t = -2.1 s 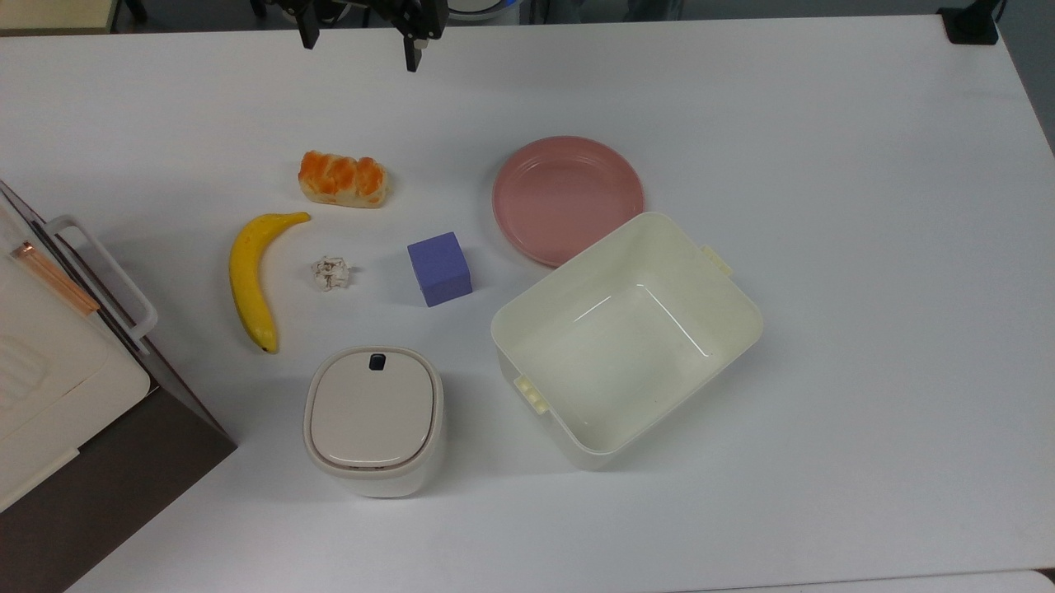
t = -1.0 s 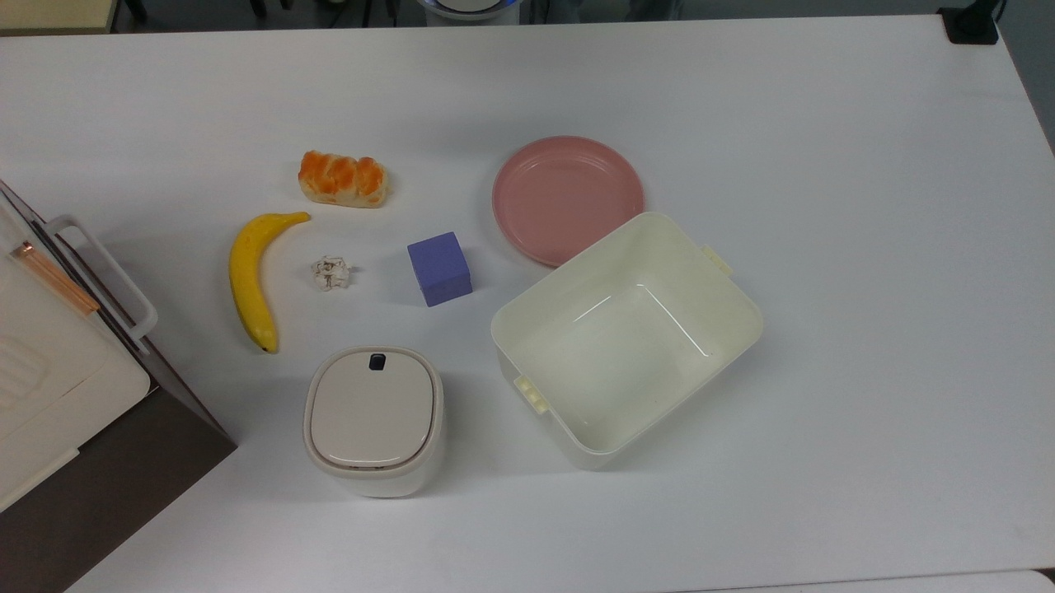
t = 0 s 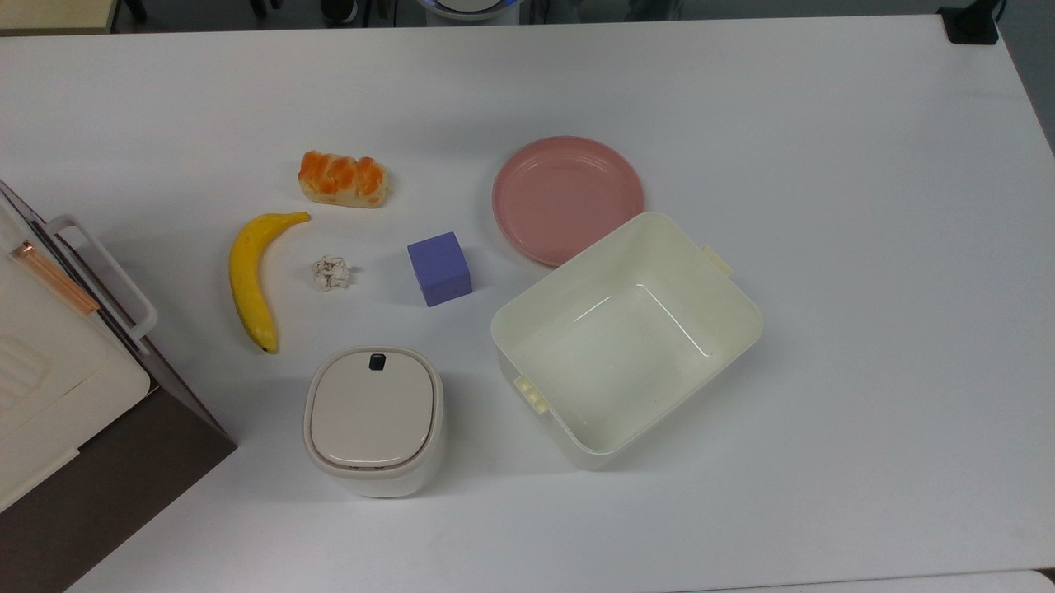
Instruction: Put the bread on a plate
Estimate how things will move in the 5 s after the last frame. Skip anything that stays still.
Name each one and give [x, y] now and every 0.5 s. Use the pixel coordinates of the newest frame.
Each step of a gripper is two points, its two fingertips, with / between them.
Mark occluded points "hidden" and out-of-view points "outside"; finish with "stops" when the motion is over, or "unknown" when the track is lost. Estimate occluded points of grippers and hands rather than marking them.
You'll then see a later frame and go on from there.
black two-finger gripper: [275, 8]/[382, 16] [272, 11]/[381, 21] [269, 13]/[378, 21] [262, 16]/[371, 19] [258, 25]/[363, 19] [245, 64]/[341, 53] [261, 119]/[346, 105] [272, 142]/[348, 124] [276, 163]/[350, 142] [287, 175]/[359, 155] [302, 177]/[358, 161]

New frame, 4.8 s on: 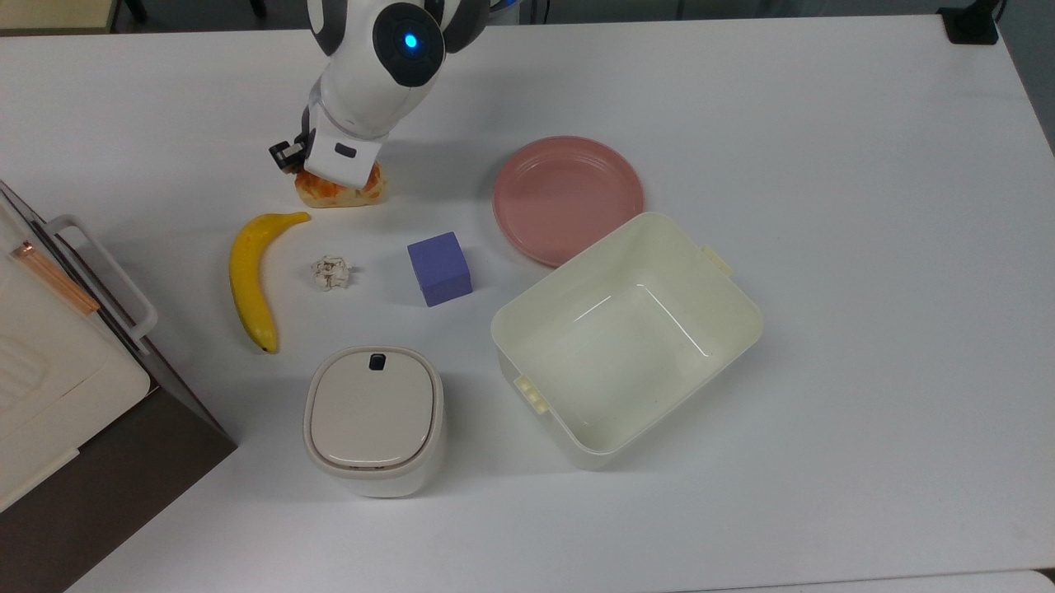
orange-topped bread roll: [340, 181] [339, 183] [366, 187] [482, 162] [547, 168] [563, 196] stops
black two-finger gripper: [300, 176]/[358, 160] [307, 178]/[360, 163] [333, 175]/[388, 162] [451, 154]/[505, 144] [517, 161]/[570, 150] [534, 186]/[587, 176] [522, 191]/[594, 175] [489, 173]/[559, 154] [318, 60]/[422, 62] outside outside

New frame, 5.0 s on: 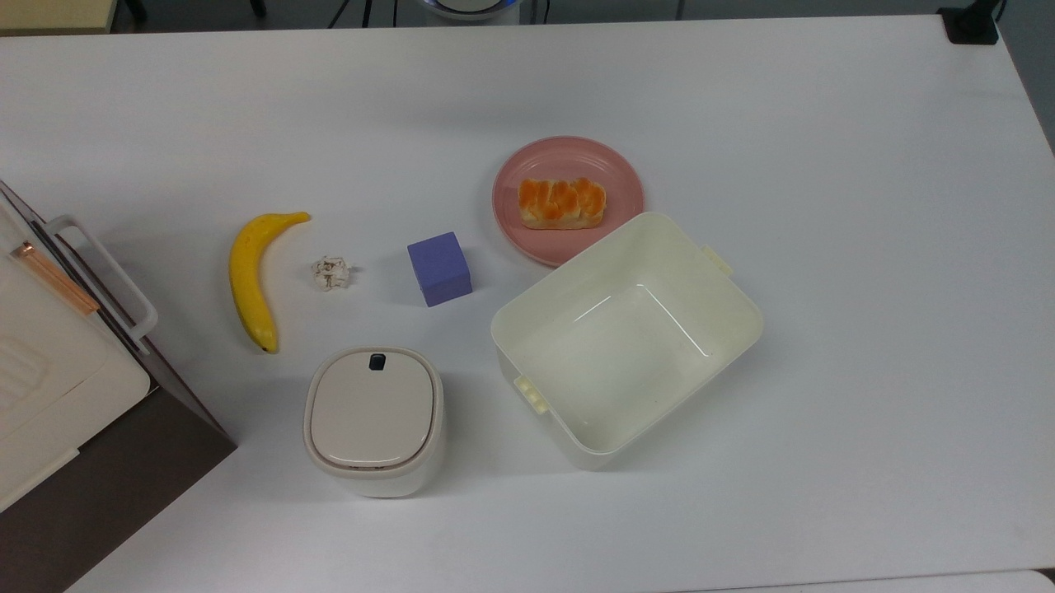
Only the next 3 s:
black two-finger gripper: outside [326, 20]/[430, 26] [321, 21]/[424, 28] [323, 18]/[425, 27] [324, 20]/[426, 29] [334, 33]/[436, 43] [345, 43]/[445, 53]

